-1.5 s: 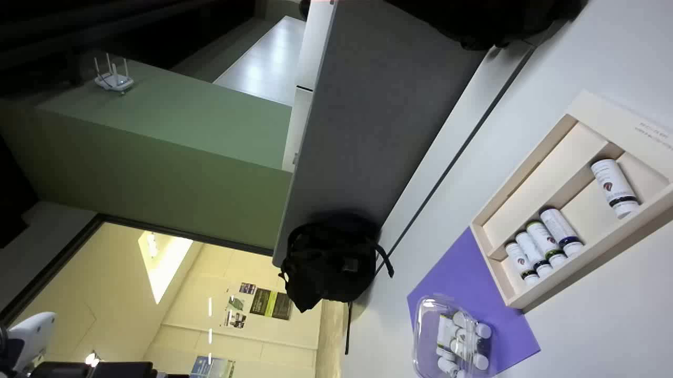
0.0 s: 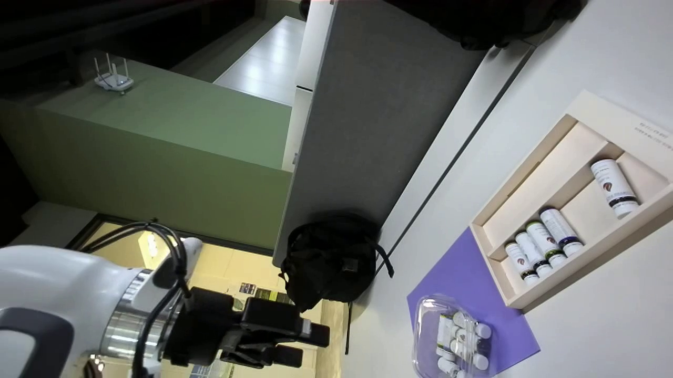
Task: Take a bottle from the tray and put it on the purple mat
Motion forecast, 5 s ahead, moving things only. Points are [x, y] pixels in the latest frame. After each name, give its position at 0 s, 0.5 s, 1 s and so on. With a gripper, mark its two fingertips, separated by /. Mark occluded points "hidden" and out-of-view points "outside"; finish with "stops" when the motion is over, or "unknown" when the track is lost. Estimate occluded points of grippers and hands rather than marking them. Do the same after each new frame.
gripper: [325, 334]/[300, 356] [334, 330]/[308, 351] [350, 240]/[329, 279] [389, 191]/[368, 233] [397, 196]/[375, 237] [470, 229]/[438, 265] [524, 245]/[488, 280] [537, 242]/[500, 278] [514, 235]/[474, 267] [531, 230]/[483, 261] [540, 229]/[495, 264]

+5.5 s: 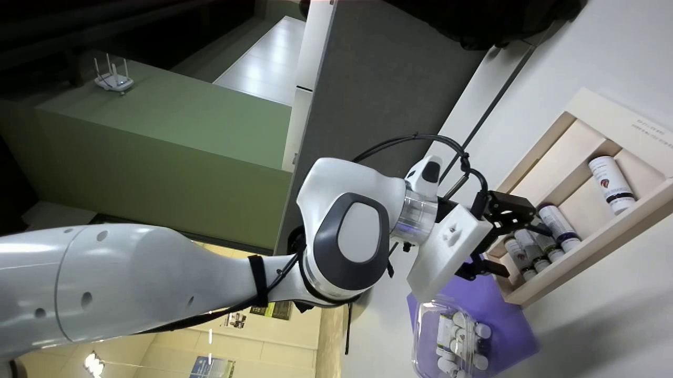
large white bottle with black band: [612, 185] [612, 185] [612, 185] [612, 185] [612, 185] [614, 180] [618, 173] [616, 173] [614, 176] [601, 181] [589, 184]
white bottle with navy band: [559, 228] [560, 227] [560, 227] [560, 227] [560, 227] [565, 220] [570, 212] [571, 212] [569, 214] [560, 217] [552, 219]
white bottle with green band: [544, 239] [545, 239] [547, 238] [547, 238] [547, 238] [549, 231] [554, 225] [554, 225] [552, 226] [544, 228] [538, 230]
small white bottle with dark band: [531, 250] [532, 249] [533, 248] [533, 248] [533, 248] [537, 243] [539, 238] [540, 237] [539, 238] [532, 239] [527, 241]
small white bottle with olive band: [519, 259] [521, 258] [522, 257] [522, 257] [522, 257] [523, 254] [528, 247] [529, 247] [527, 248] [520, 250] [515, 251]
gripper: [545, 230]/[508, 269] [549, 221]/[517, 264] [531, 218]/[504, 260] [526, 216]/[505, 260] [529, 224]/[507, 267] [529, 230]/[515, 258] [519, 235]/[514, 245] [523, 232]/[512, 250] [532, 232]/[506, 266] [526, 235]/[495, 272] [522, 238]/[493, 270]

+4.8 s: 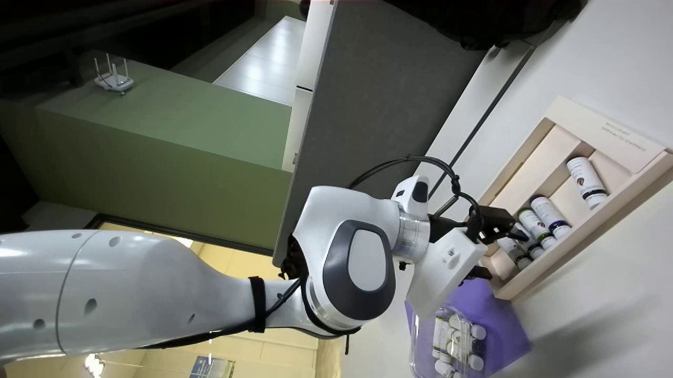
white bottle with navy band: [551, 218] [553, 221] [560, 216] stops
small white bottle with dark band: [526, 239] [528, 242] [528, 244] [523, 245] [514, 242] [470, 222] [407, 221] [413, 234] [432, 240] [442, 242] [444, 243]
small white bottle with olive band: [514, 250] [516, 253] [516, 254] [512, 255] [503, 251] [459, 230] [397, 230] [404, 242] [424, 247] [433, 250] [437, 250]
gripper: [522, 236]/[490, 272] [527, 239]/[494, 273] [535, 243]/[499, 278] [553, 250]/[519, 279] [543, 255]/[529, 268] [500, 239]/[500, 240] [429, 232]/[429, 232] [431, 249]/[431, 249] [452, 257]/[451, 257] [461, 255]/[455, 261] [466, 249]/[446, 264]

